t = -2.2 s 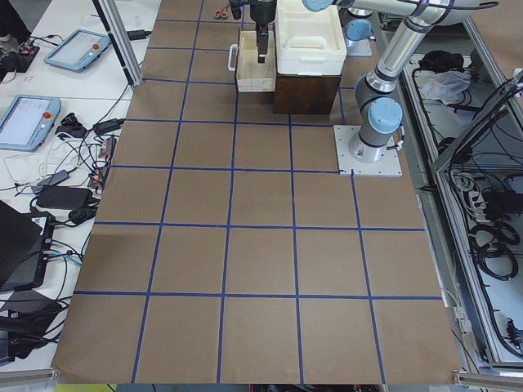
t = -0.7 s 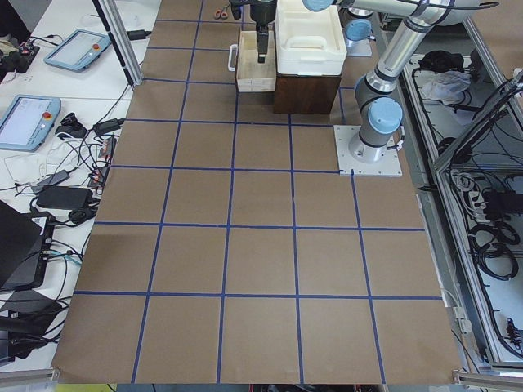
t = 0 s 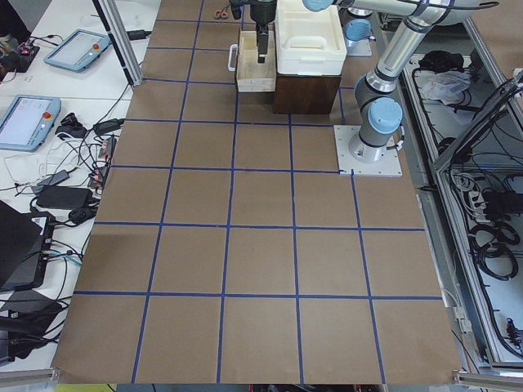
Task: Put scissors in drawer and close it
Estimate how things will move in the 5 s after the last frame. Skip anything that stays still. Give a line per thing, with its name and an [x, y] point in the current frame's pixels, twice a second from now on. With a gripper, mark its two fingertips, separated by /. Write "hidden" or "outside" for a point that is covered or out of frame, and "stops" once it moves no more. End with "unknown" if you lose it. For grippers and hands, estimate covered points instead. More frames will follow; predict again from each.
robot's right gripper: outside outside outside outside outside [228, 1]/outside [229, 7]/[215, 4] [229, 11]/[216, 8] [229, 11]/[217, 8] [228, 10]/[221, 8] [226, 6]/[222, 6]

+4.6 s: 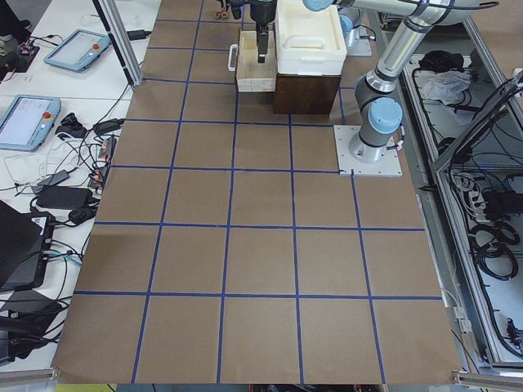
orange-handled scissors: [222, 12] [221, 3] [224, 4] [230, 9] [235, 15] [242, 28] [248, 41] [251, 51] [252, 58] [253, 63] [253, 65]
robot's right gripper: [227, 9]/[223, 8] [226, 3]/[222, 2] outside outside [239, 8]/[233, 7] [249, 25]/[243, 25] [256, 41]/[250, 41] [258, 48]/[252, 48] [258, 54]/[253, 53] [261, 50]/[246, 48] [255, 36]/[241, 27]

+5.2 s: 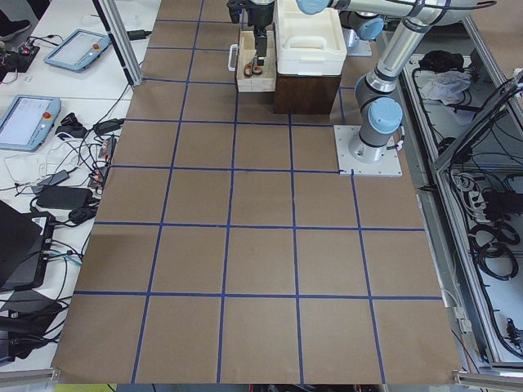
wooden drawer with white handle: [256, 62] [256, 62] [256, 62] [256, 62] [256, 62] [256, 62] [256, 62] [258, 62] [260, 61] [266, 61] [273, 61]
robot's left gripper: [260, 67]/[258, 52] [256, 64]/[253, 49] [237, 59]/[236, 45] [226, 56]/[225, 43] [217, 66]/[218, 53] [216, 72]/[217, 59] [222, 76]/[223, 64] [226, 73]/[227, 61] [230, 70]/[232, 58] [236, 67]/[238, 55] [243, 67]/[245, 54]
robot's right gripper: [249, 27]/[240, 16] outside outside outside stops

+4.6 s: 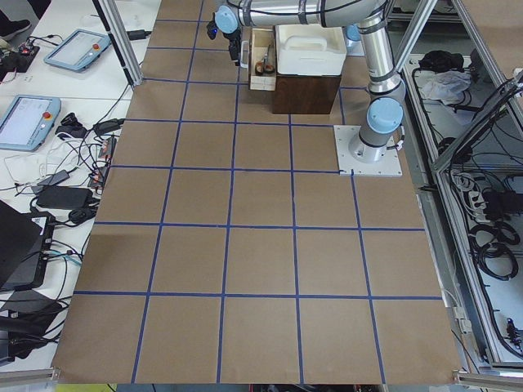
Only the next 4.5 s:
wooden drawer with white handle: [268, 60] [275, 61] [282, 61] [287, 61] [291, 61] stops
robot's left gripper: [239, 66]/[240, 54] [245, 67]/[247, 55] [252, 69]/[253, 57] [257, 69]/[258, 57] [260, 69]/[261, 57] [260, 68]/[260, 57] [248, 50]/[250, 37] [265, 36]/[266, 23] [264, 43]/[265, 28] [246, 51]/[247, 35]

